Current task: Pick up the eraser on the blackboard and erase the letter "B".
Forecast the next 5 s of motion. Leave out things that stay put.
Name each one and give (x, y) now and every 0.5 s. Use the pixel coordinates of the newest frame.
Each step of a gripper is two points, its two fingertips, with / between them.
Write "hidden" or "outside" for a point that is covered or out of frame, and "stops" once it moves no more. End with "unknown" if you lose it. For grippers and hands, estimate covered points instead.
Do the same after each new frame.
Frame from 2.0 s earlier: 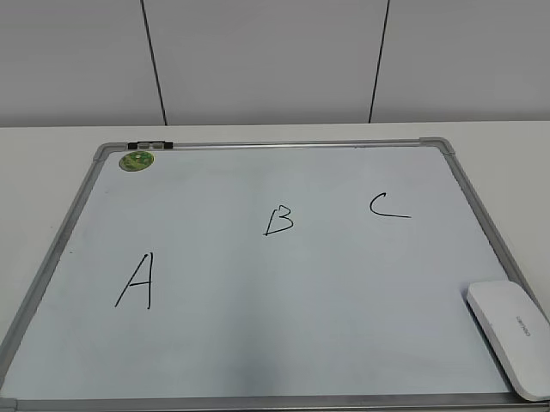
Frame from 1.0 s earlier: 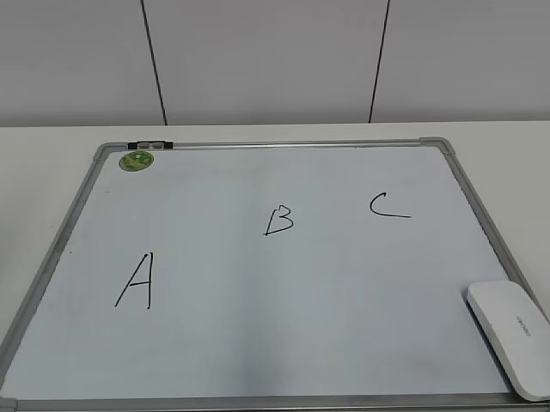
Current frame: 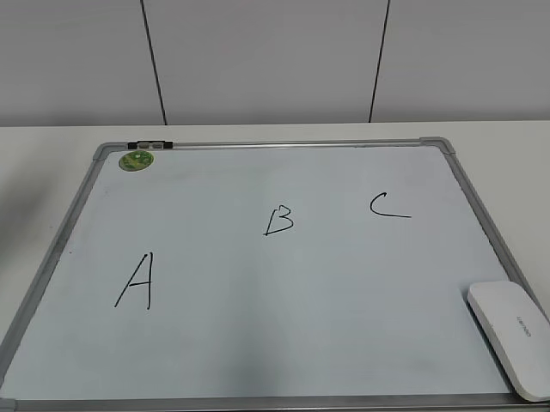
robot's left gripper: outside (12, 197)/(34, 197) (39, 226)/(59, 225) (54, 245)/(74, 244) (60, 250)/(79, 250) (72, 250)/(74, 250) stops
robot's right gripper: outside outside outside outside outside outside outside outside (534, 333)/outside (493, 338)/outside (491, 348)/outside

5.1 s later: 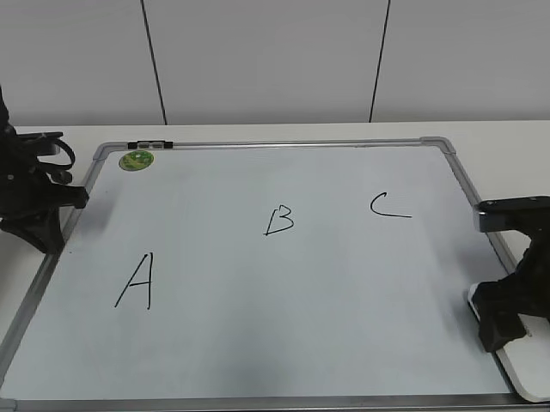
white board eraser: (515, 340) (486, 307) (458, 274) (409, 236) (356, 211) (339, 205) (321, 208) (311, 215) (295, 223) (276, 231) (274, 231)
robot's right gripper: (492, 350)/(548, 340) (496, 348)/(543, 339) (474, 298)/(521, 292) (382, 241)/(419, 229) (331, 216)/(364, 204) (319, 218)/(352, 207) (296, 220)/(327, 209) (293, 223)/(324, 212) (274, 230)/(306, 219) (250, 239)/(283, 228) (249, 239)/(282, 228)

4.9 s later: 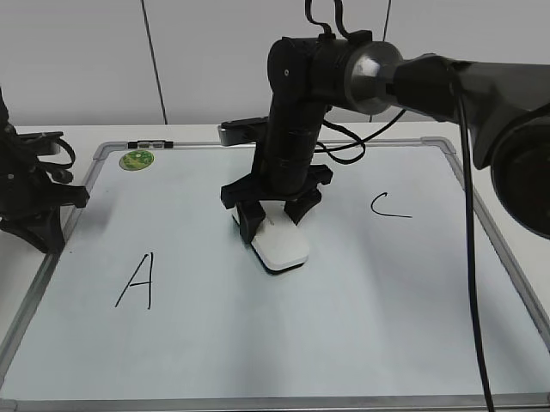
white board eraser: (271, 233) (287, 226) (302, 220) (299, 221) (280, 230) (261, 239) (263, 237) (302, 215) (370, 151) (470, 162) (497, 213)
robot's right gripper: (246, 239)/(279, 229) (270, 231)/(302, 219) (284, 225)/(317, 213) (278, 226)/(310, 216) (266, 232)/(299, 221) (231, 246)/(266, 236) (232, 247)/(266, 235) (277, 221)/(309, 211) (343, 153)/(379, 143) (439, 164)/(483, 155) (468, 238)/(514, 230)

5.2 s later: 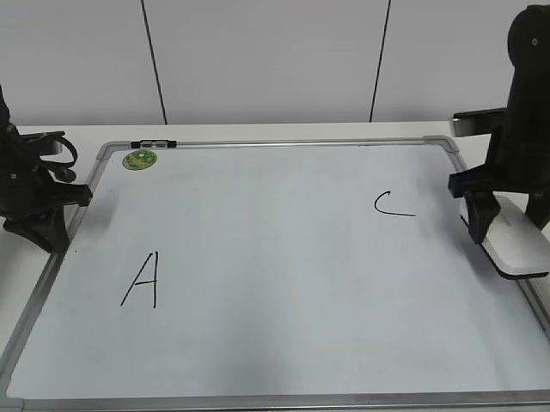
white board eraser: (508, 233) (498, 226) (488, 218) (478, 217) (475, 226) stops
robot's left gripper: (78, 251)/(84, 251) (78, 252)/(84, 251) (78, 252)/(84, 251) (78, 252)/(84, 251) (78, 252)/(84, 251) (79, 252)/(85, 251) (76, 246)/(91, 244) (52, 196)/(94, 192) (12, 151)/(59, 149) outside outside
robot's right gripper: (479, 240)/(524, 234) (471, 246)/(513, 241) (460, 220)/(501, 216) (452, 221)/(492, 217) (449, 230)/(488, 225) (445, 228)/(490, 224) (452, 204)/(500, 198) (456, 199)/(503, 194) (456, 193)/(505, 188) (486, 222)/(541, 214) outside

